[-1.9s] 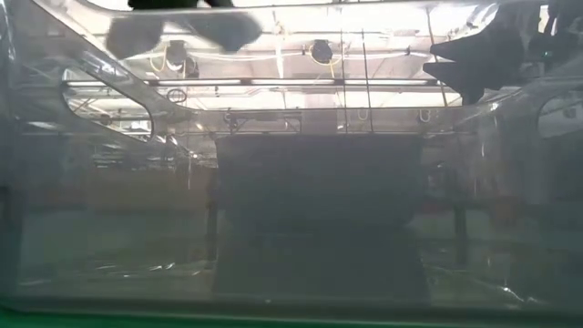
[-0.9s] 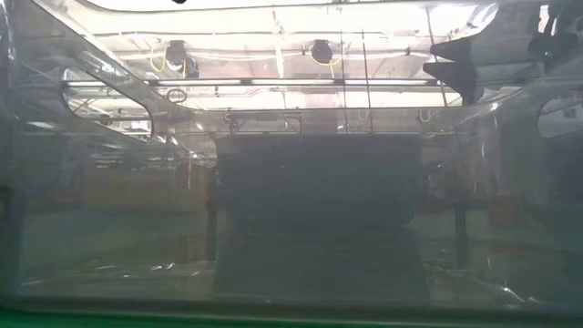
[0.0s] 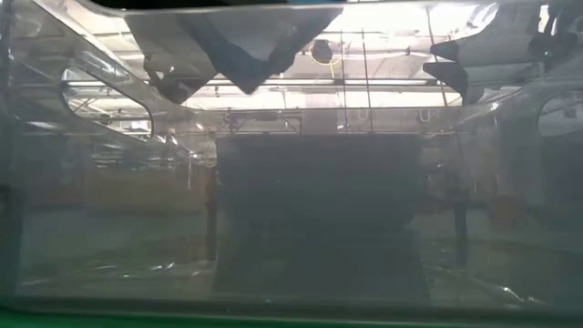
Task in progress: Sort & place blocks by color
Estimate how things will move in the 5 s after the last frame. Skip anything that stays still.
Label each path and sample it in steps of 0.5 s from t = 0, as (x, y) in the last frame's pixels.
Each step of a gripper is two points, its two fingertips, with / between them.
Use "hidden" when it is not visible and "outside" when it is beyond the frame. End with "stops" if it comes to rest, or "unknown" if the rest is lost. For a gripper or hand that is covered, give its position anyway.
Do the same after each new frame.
long blue block: (223, 41) (285, 159) (332, 246) stops
robot's left gripper: (289, 69)/(288, 34) (310, 50)/outside outside outside outside outside outside outside outside (152, 96)/(137, 90) (292, 86)/(294, 81)

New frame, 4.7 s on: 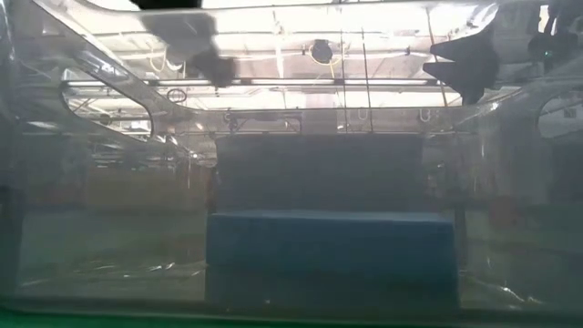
robot's left gripper: (228, 86)/(224, 82) (300, 113)/(302, 108) (306, 135)/(311, 127) (327, 105)/(337, 89) outside (292, 20)/(299, 5) outside outside outside outside outside
robot's right gripper: (430, 52)/(423, 68) (430, 53)/(423, 68) (430, 53)/(423, 68) (430, 52)/(424, 68) (430, 52)/(424, 68) (433, 35)/(425, 55) (439, 16)/(433, 40) outside/(424, 17) (397, 69)/(408, 82) (409, 144)/(424, 152) (409, 167)/(416, 166)

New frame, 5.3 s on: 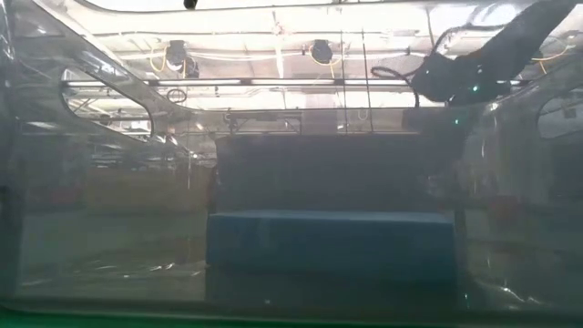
red block: hidden hidden hidden hidden (368, 69) (355, 42) (337, 98) hidden hidden hidden hidden
robot's left gripper: outside outside outside (243, 0)/outside (242, 2)/outside (241, 5)/outside (233, 20)/(238, 6) (230, 25)/(236, 11) stops
robot's right gripper: (407, 180)/(413, 177) (413, 207)/(418, 203) (418, 211)/(420, 210) (390, 149)/(393, 153) (360, 46)/(359, 56) (347, 22)/(344, 37) (333, 97)/(334, 112) (335, 110)/(337, 129) (337, 91)/(340, 123) (401, 100)/(408, 124) (467, 144)/(477, 162)

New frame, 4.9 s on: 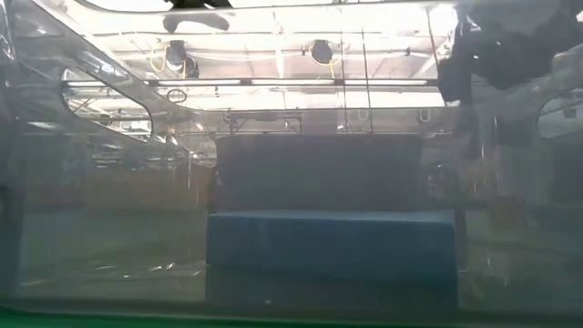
robot's right gripper: (458, 135)/(467, 154) (480, 176)/(493, 186) (496, 195)/(505, 203) (507, 211)/(513, 214) (414, 148)/(422, 156) (338, 103)/(343, 113) (306, 114)/(312, 124) (303, 124)/(313, 138) (324, 108)/(336, 128) (428, 124)/(453, 146) (509, 128)/(554, 144)

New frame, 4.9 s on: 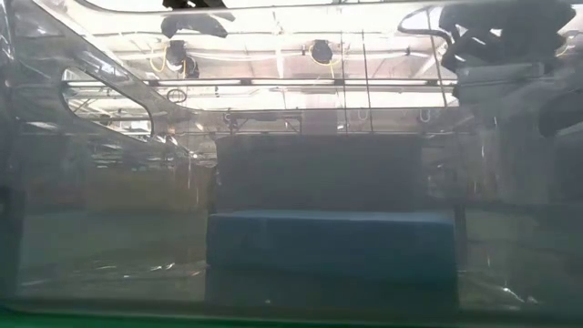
slim dark block: hidden hidden hidden hidden hidden hidden hidden (338, 40) (305, 39) (288, 36) (284, 37)
robot's left gripper: (228, 33)/(235, 21) (221, 42)/(228, 31) (220, 48)/(227, 39) (215, 56)/(222, 51) (211, 60)/(217, 58) (224, 49)/(227, 39) (264, 7)/outside (297, 10)/outside (298, 6)/outside (295, 8)/outside (299, 6)/(302, 4)
robot's right gripper: (498, 124)/(538, 144) (536, 156)/outside (526, 204)/outside (541, 219)/outside (538, 211)/(565, 216) (389, 116)/(397, 128) (362, 65)/(366, 77) (325, 31)/(331, 40) (297, 32)/(304, 38) (288, 27)/(295, 33) (279, 20)/(288, 31)

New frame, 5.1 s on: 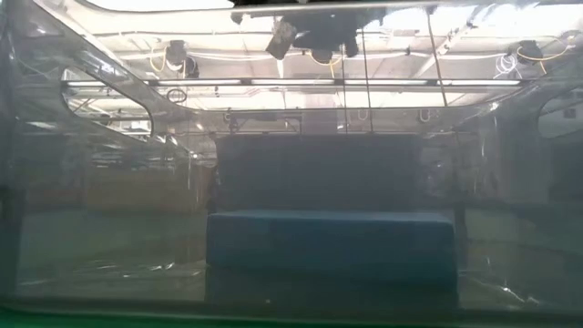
slim dark block: (283, 37) (250, 46) (182, 114) (169, 146) hidden hidden hidden hidden hidden hidden hidden
robot's left gripper: (299, 8)/(302, 5) (263, 33)/(265, 32) (191, 114)/(192, 115) (185, 165)/(189, 165) (187, 164)/(195, 162) (229, 102)/(239, 94) (247, 40)/(255, 29) (244, 42)/(253, 31) (244, 42)/(253, 31) (245, 38)/(251, 23) (245, 29)/(251, 11)
robot's right gripper: (285, 25)/(294, 38) (361, 62)/(371, 77) (409, 99)/(427, 120) (457, 110)/(477, 131) (500, 102)/(522, 125) (537, 135)/(552, 151) (527, 184)/(548, 194) (544, 216)/(557, 220) (549, 215)/(556, 217) (434, 84)/(439, 101) outside/(372, 19)

